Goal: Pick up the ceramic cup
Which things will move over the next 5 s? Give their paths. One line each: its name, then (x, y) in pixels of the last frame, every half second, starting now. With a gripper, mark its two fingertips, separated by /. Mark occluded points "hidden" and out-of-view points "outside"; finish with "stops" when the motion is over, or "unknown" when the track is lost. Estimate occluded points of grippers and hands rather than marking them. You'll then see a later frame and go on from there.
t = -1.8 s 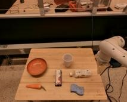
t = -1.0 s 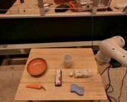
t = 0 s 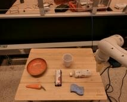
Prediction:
robot's right gripper: (96, 71)/(93, 57) (92, 65)/(87, 51) (88, 60)/(83, 47) (85, 59)/(79, 46) (81, 58)/(75, 46) (79, 59)/(72, 47) (77, 60)/(70, 49) (76, 62)/(69, 51) (75, 64)/(67, 54) (74, 67)/(66, 57) (73, 67)/(66, 58)

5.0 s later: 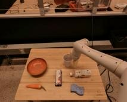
translucent white cup: (68, 60) (68, 59) (68, 59) (68, 57) (68, 55) (68, 54) (68, 53) (68, 52) (68, 51) (67, 51) (67, 50)
robot's right gripper: (73, 67)/(66, 58) (71, 65)/(68, 60) (70, 61)/(70, 61) (70, 60)/(70, 59) (71, 58)/(70, 58) (71, 57)/(71, 56) (71, 56)/(71, 55) (71, 55)/(71, 54) (71, 54)/(71, 54) (71, 54)/(70, 53) (70, 53)/(70, 53)

